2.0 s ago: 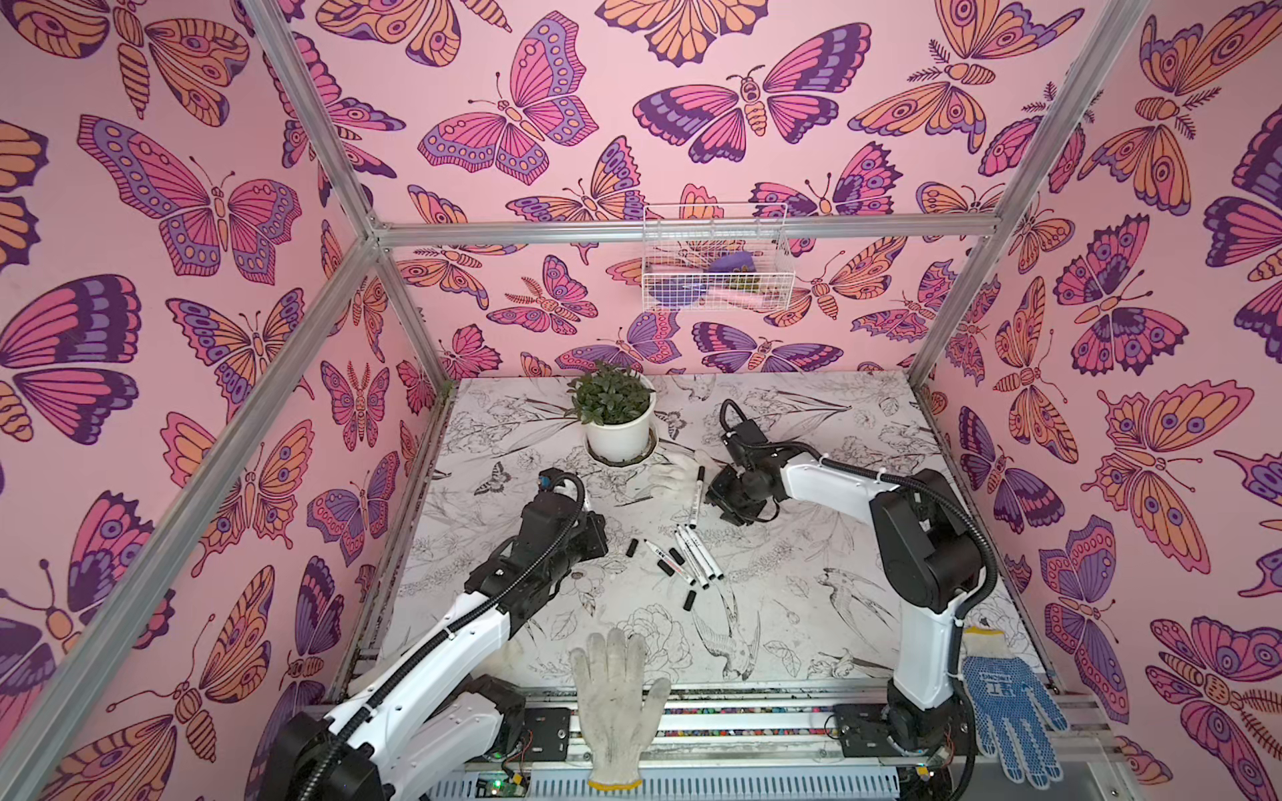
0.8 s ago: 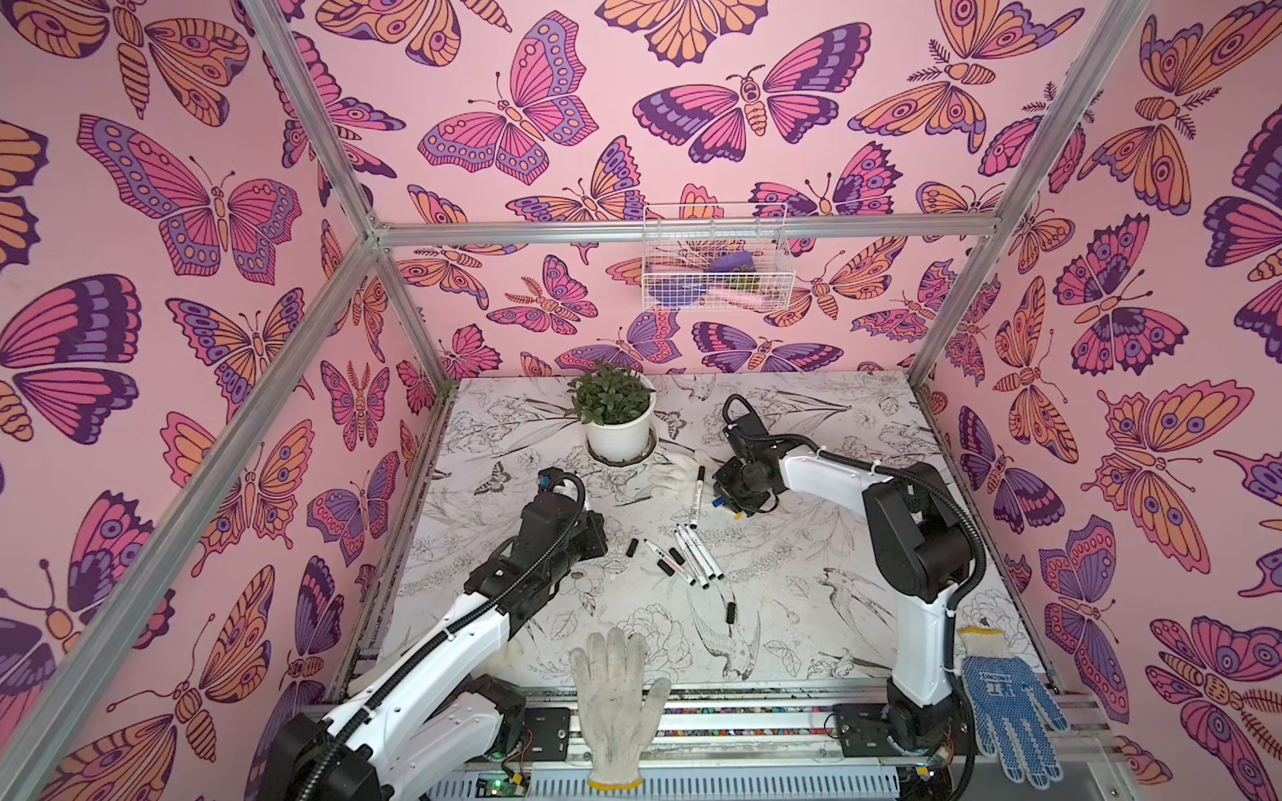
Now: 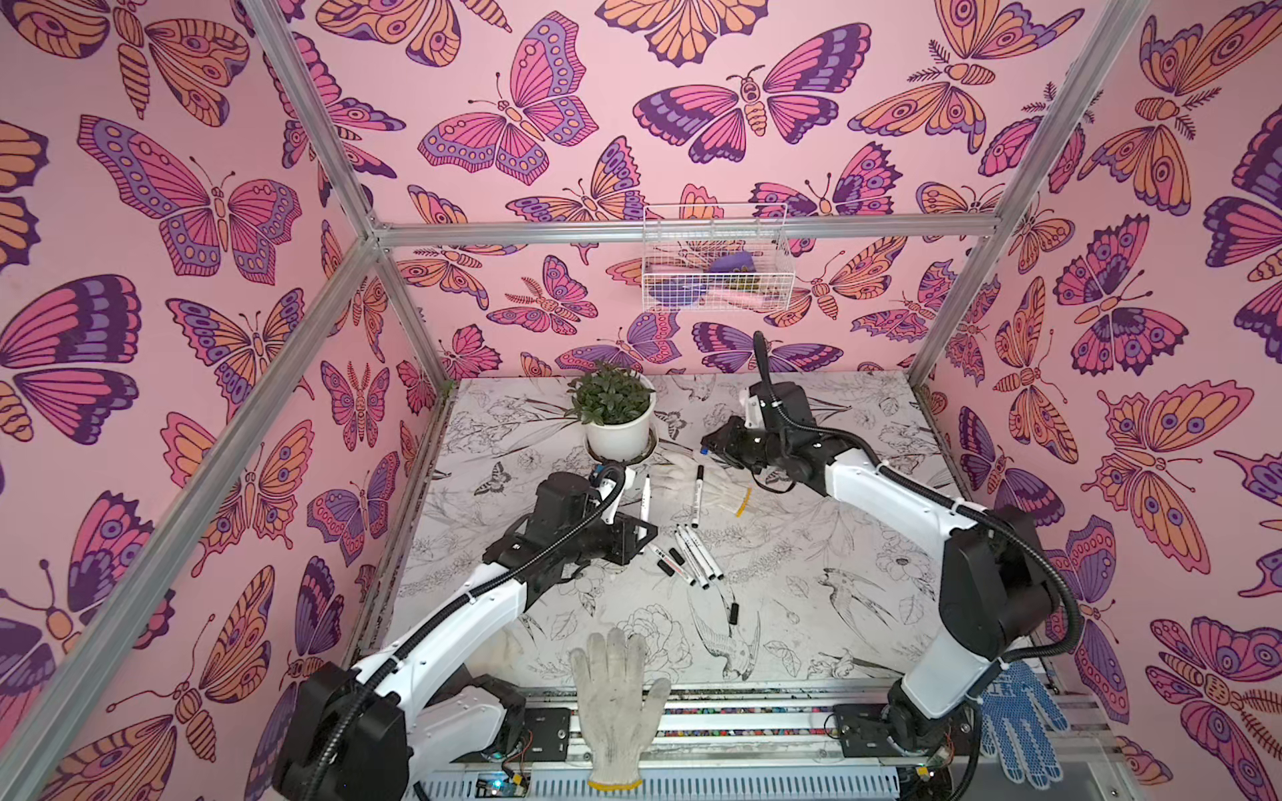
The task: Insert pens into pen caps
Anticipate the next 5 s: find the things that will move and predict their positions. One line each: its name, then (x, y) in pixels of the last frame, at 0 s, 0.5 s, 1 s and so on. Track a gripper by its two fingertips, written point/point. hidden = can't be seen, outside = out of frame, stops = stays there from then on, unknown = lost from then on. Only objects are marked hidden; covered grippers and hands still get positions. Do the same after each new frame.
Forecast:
blue pen cap: (703, 451) (679, 457) (677, 463) (674, 467) (673, 465) (683, 459) (689, 473) (645, 400) (663, 431) (683, 447) (703, 435)
white pen with blue tip: (645, 505) (663, 503) (668, 501) (671, 500) (671, 497) (683, 489) (685, 499) (651, 431) (667, 459) (682, 475) (696, 466)
robot's left gripper: (651, 529)/(656, 531) (669, 529)/(673, 531) (676, 528)/(680, 529) (677, 524)/(681, 526) (679, 513)/(684, 514) (692, 503)/(697, 504) (690, 514)/(694, 515) (663, 448)/(668, 448) (677, 482)/(682, 483) (694, 501)/(698, 502) (684, 497)/(706, 505)
robot's right gripper: (702, 440)/(706, 442) (675, 449)/(678, 450) (671, 450)/(674, 451) (669, 459)/(672, 460) (668, 458)/(671, 458) (679, 454)/(682, 453) (687, 469)/(690, 468) (696, 557)/(696, 556) (703, 498)/(707, 497) (673, 481)/(681, 480) (680, 472)/(683, 472)

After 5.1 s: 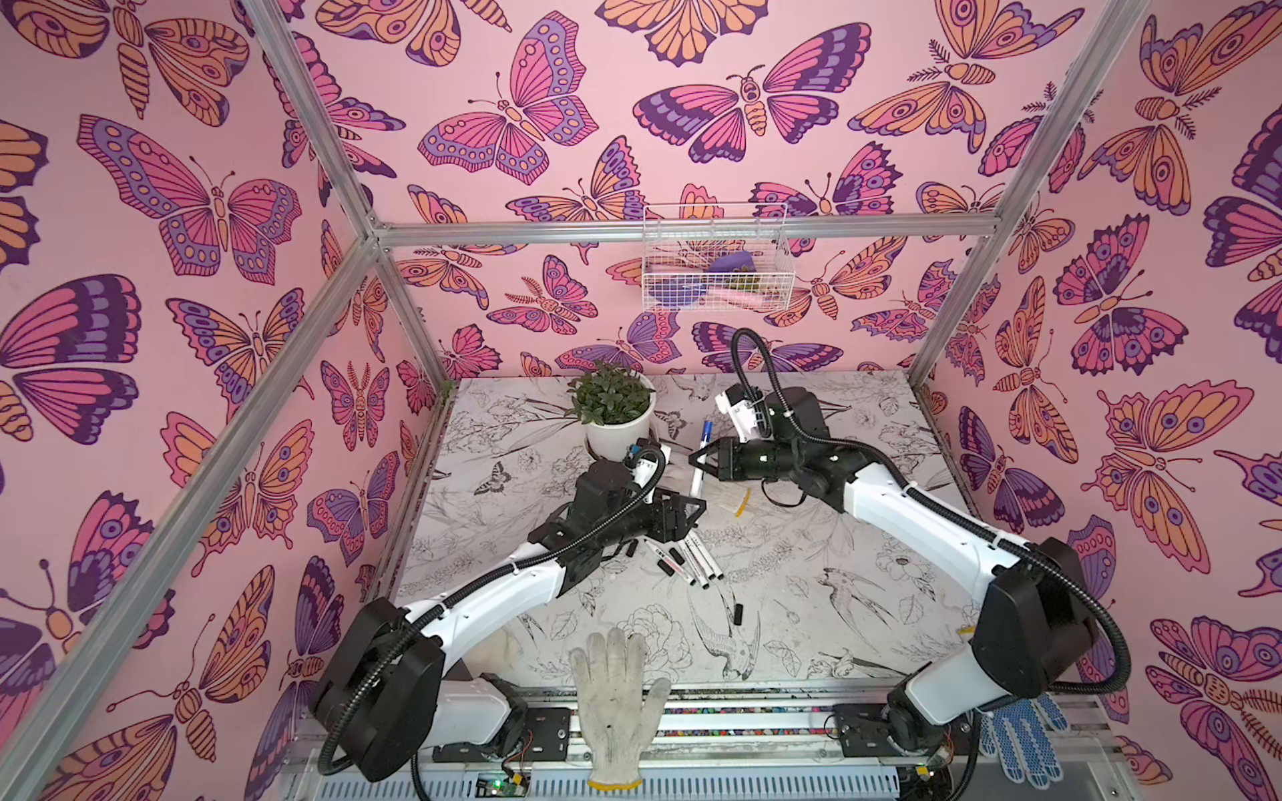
blue pen cap: (707, 431) (715, 473) (711, 467) (705, 469) hidden hidden (703, 465) hidden hidden hidden hidden
white pen with blue tip: (699, 463) (713, 493) (709, 489) (705, 491) hidden hidden hidden hidden hidden hidden (705, 491)
white marker pen: (705, 551) (705, 551) (705, 551) (705, 551) (705, 551) (705, 551) (708, 548) (704, 541) (697, 520) (690, 491) (683, 463)
robot's left gripper: (679, 497)/(705, 506) (633, 513)/(664, 515) (625, 515)/(657, 517) (622, 518)/(654, 520) (613, 530)/(644, 528) (610, 529)/(642, 526) (610, 528)/(642, 525) (610, 527)/(643, 524) (633, 517)/(661, 521) (666, 497)/(689, 505) (681, 487)/(698, 493)
robot's right gripper: (690, 458)/(694, 458) (708, 478)/(713, 479) (705, 476)/(710, 477) (699, 471)/(722, 475) (692, 520)/(710, 517) (697, 542)/(711, 538) (698, 544)/(710, 539) (699, 546)/(704, 543) (681, 476)/(686, 475) stops

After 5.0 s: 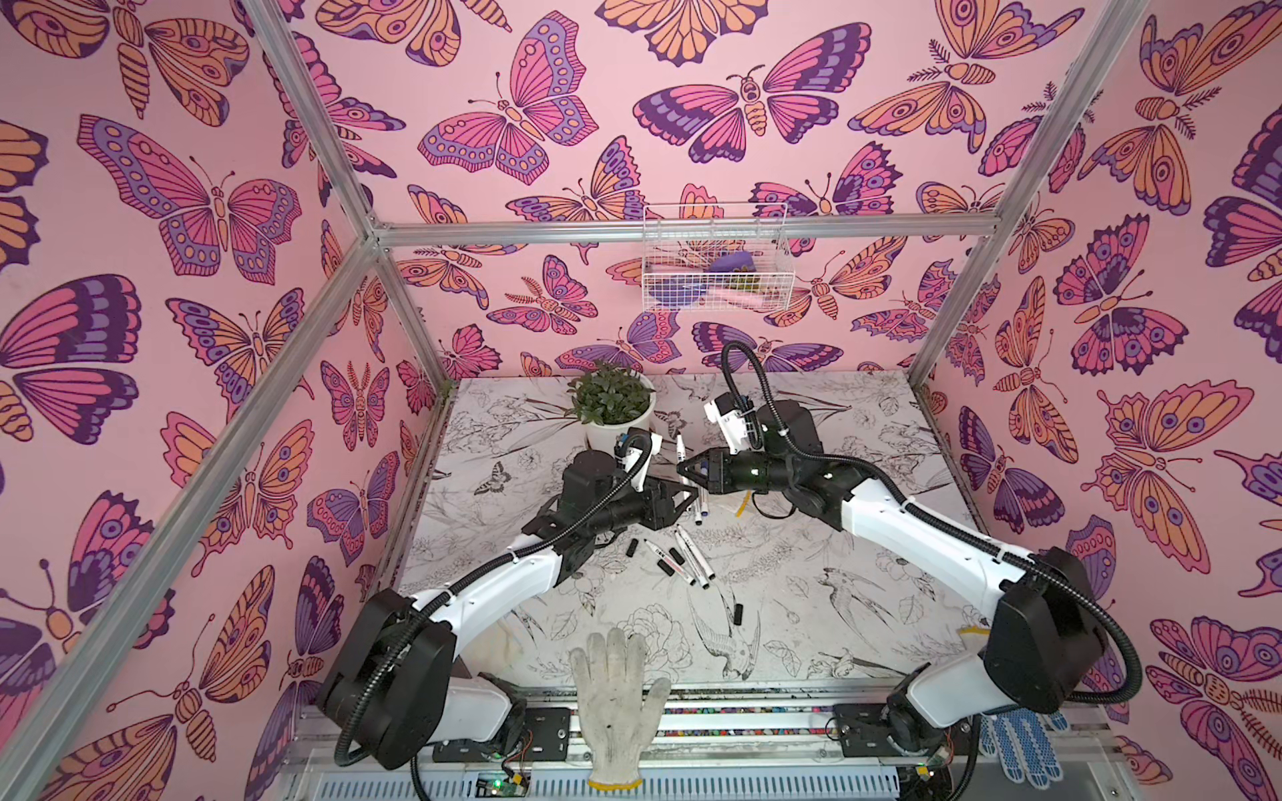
white marker pen: (683, 463) (683, 461) (673, 469) (569, 507) (549, 513) stops
robot's left gripper: (681, 487)/(698, 493) (688, 484)/(698, 487) (684, 490)/(688, 491) (580, 521)/(585, 519) (561, 528)/(566, 526) stops
robot's right gripper: (678, 468)/(682, 467) (678, 467)/(682, 467) (674, 473)/(681, 471) (640, 517)/(654, 510) (628, 562)/(644, 554) (620, 559)/(637, 548) (618, 555)/(635, 542) (618, 549)/(632, 538) (621, 549)/(636, 536) (626, 551)/(639, 541) (631, 552)/(638, 546)

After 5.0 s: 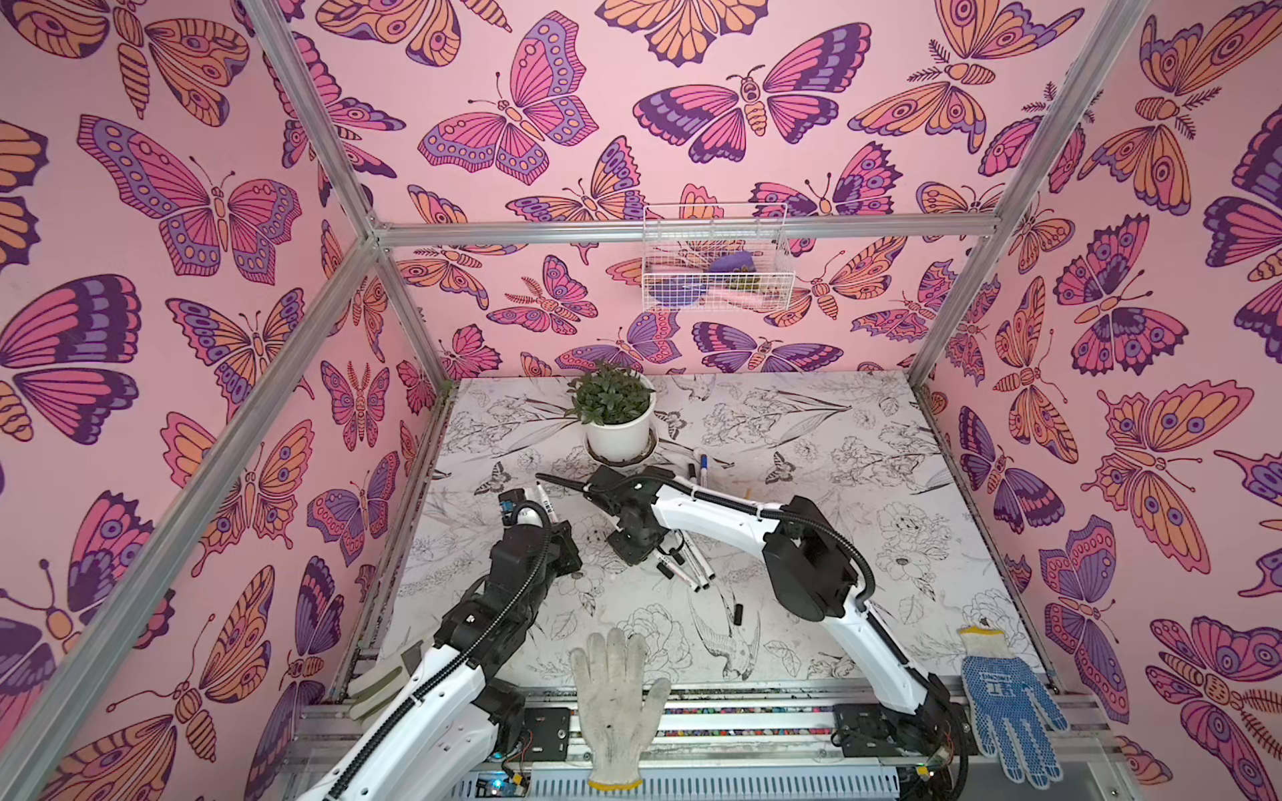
white marker pen: (549, 511) (587, 509) (631, 502) (657, 493) (661, 488) (671, 481) (677, 479) (680, 486) (683, 495) (686, 497) (692, 483)
black pen cap: hidden hidden hidden (657, 455) (661, 453) (669, 448) (675, 445) (679, 453) (683, 465) stops
robot's left gripper: (560, 526)/(566, 524) (596, 529)/(601, 529) (647, 533)/(652, 534) (664, 517)/(668, 519) (663, 513)/(668, 515) (677, 503)/(682, 504) (688, 490)/(692, 491) (687, 496)/(691, 497) (690, 510)/(695, 511) (691, 511)/(696, 512) (702, 500)/(706, 502)
robot's right gripper: (631, 552)/(638, 546) (650, 530)/(655, 528) (660, 442)/(663, 443) (652, 444)/(654, 446) (653, 448)/(655, 449) (664, 446)/(666, 446) (671, 439)/(674, 438) (674, 449)/(677, 448) (681, 467)/(685, 465) (681, 471)/(684, 469) (683, 456)/(688, 454)

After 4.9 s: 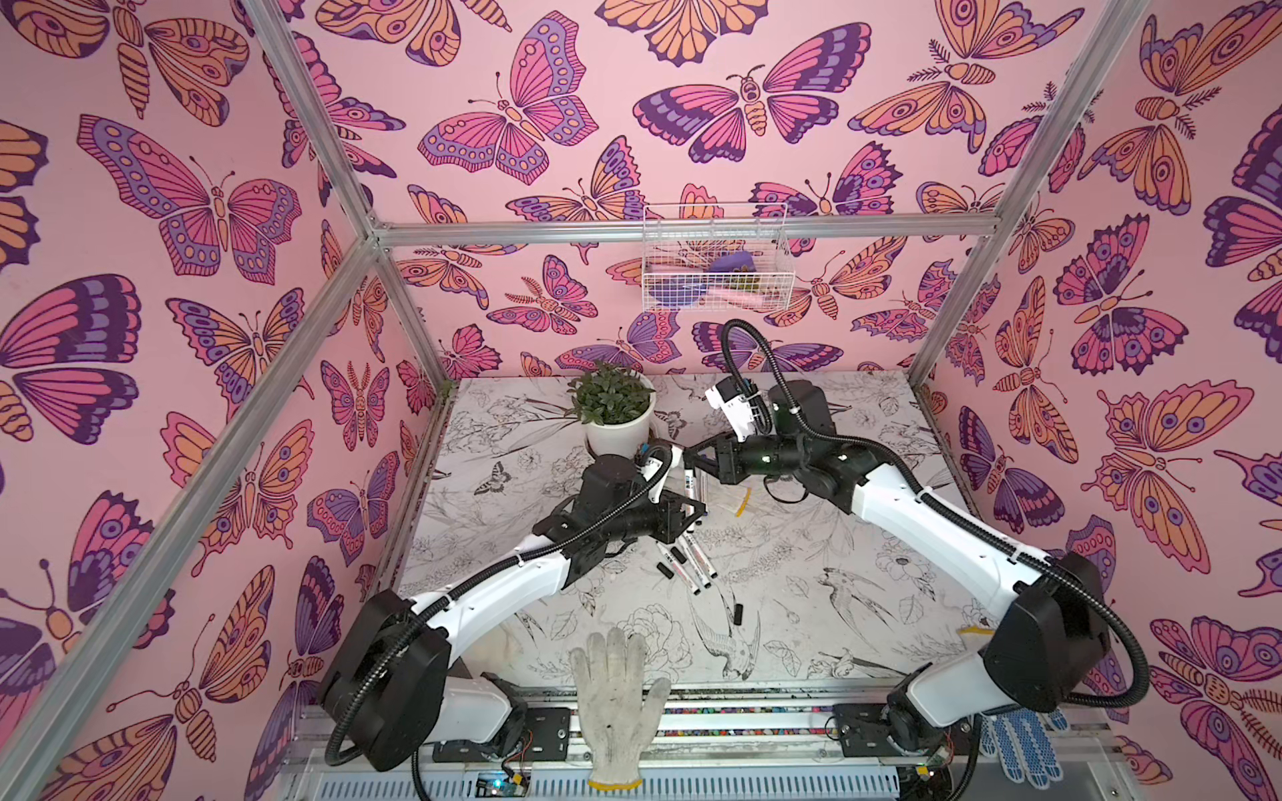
white marker pen: (691, 491) (693, 455) (688, 456) (684, 458) (681, 458) (698, 462) (718, 476) (716, 488) (711, 491) hidden hidden
black pen cap: (687, 461) hidden hidden hidden (677, 429) (696, 430) (718, 444) (717, 460) stops
robot's left gripper: (699, 504)/(703, 506) (706, 484)/(711, 486) (700, 479)/(704, 481) (695, 478)/(700, 479) (696, 479)/(701, 480) (692, 499)/(710, 506) (634, 512)/(657, 511) (627, 517)/(651, 514) stops
robot's right gripper: (683, 459)/(687, 457) (682, 473)/(693, 472) (677, 464)/(683, 465) (671, 460)/(677, 462) (674, 459)/(679, 460) (693, 441)/(696, 442) (715, 472)/(720, 473) (706, 473)/(725, 477) (689, 522)/(707, 519) (698, 546)/(712, 541) (697, 546)/(711, 540)

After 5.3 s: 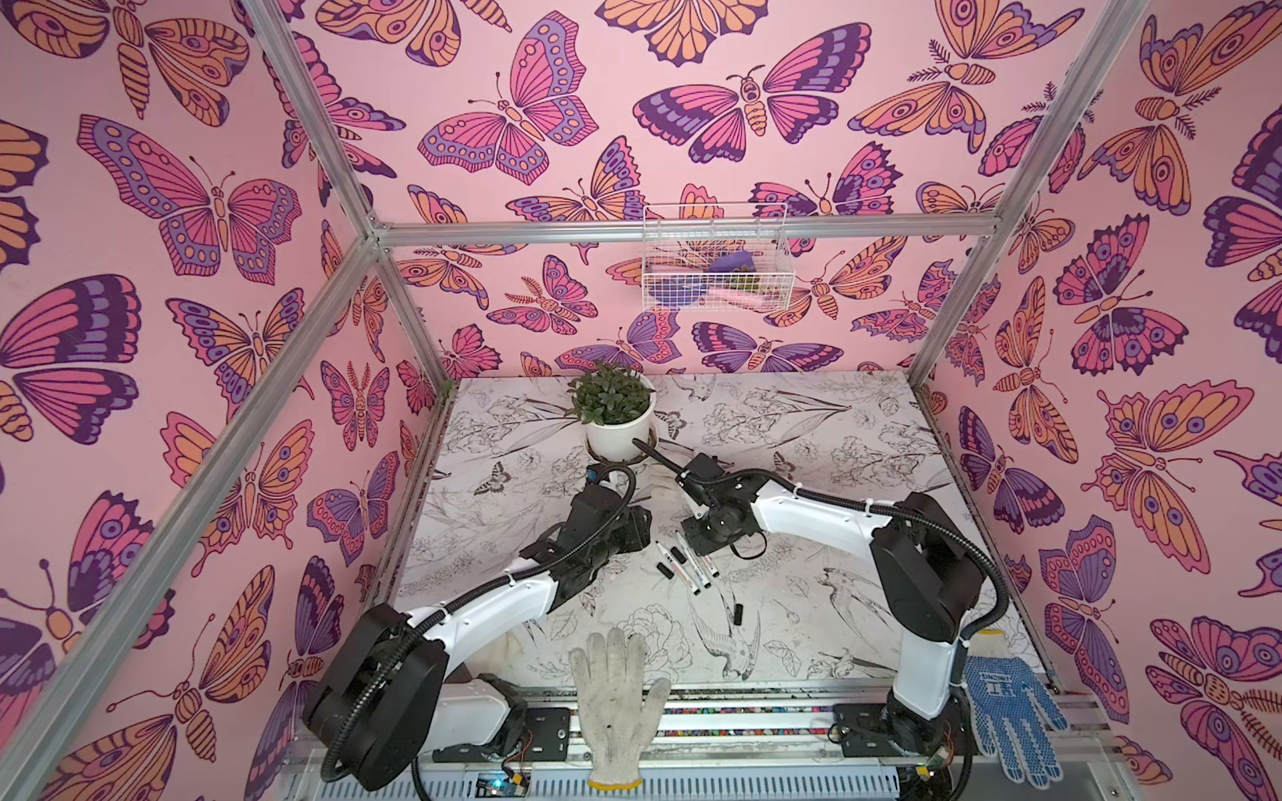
white marker pen: (697, 551) (694, 524) (691, 497) (686, 478) (683, 475) (685, 473) (644, 483) (606, 494) (595, 500) stops
robot's left gripper: (624, 519)/(650, 515) (624, 519)/(650, 515) (644, 509)/(669, 510) (677, 502)/(698, 508) (690, 494)/(703, 498) (699, 494)/(704, 495) (653, 504)/(659, 505) (612, 513)/(618, 512) (609, 522)/(615, 521) stops
robot's right gripper: (693, 542)/(706, 536) (690, 551)/(698, 546) (697, 497)/(702, 496) (682, 480)/(685, 480) (678, 477)/(681, 476) (684, 475)/(687, 474) (687, 479)/(702, 476) (671, 529)/(689, 520) (667, 527)/(685, 519) (669, 549)/(677, 545) (672, 556)/(679, 552)

